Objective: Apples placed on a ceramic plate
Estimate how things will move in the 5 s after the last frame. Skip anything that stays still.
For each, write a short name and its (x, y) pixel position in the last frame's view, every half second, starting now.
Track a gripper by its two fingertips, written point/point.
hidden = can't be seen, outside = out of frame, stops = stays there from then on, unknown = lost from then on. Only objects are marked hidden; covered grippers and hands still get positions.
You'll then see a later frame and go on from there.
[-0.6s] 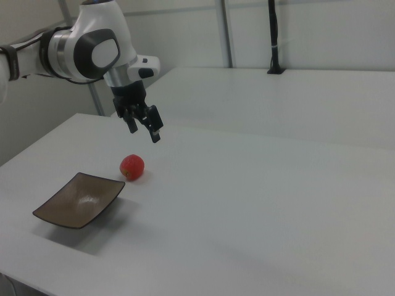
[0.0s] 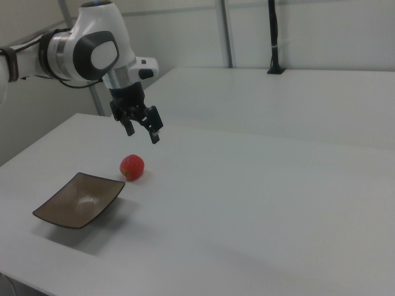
red apple: (132, 167) (132, 167) (132, 167) (132, 167) (132, 167) (132, 167) (133, 167) (135, 158) (128, 157) (115, 160) (103, 164)
gripper: (156, 142)/(133, 135) (146, 147)/(123, 141) (140, 147)/(119, 140) (137, 155)/(119, 147) (138, 160)/(120, 153) (136, 162)/(119, 156) (141, 169)/(124, 163) (141, 167)/(129, 163) (137, 142)/(124, 138) (114, 155)/(100, 153) (109, 163)/(95, 162)

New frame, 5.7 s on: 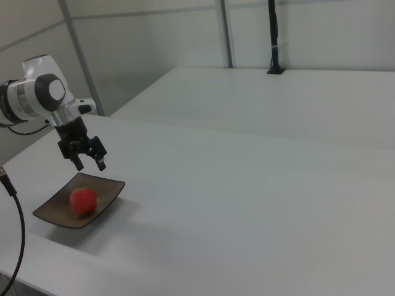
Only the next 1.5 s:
gripper: (103, 169)/(82, 169) (103, 169)/(82, 169) (104, 162)/(84, 160) (122, 144)/(102, 139)

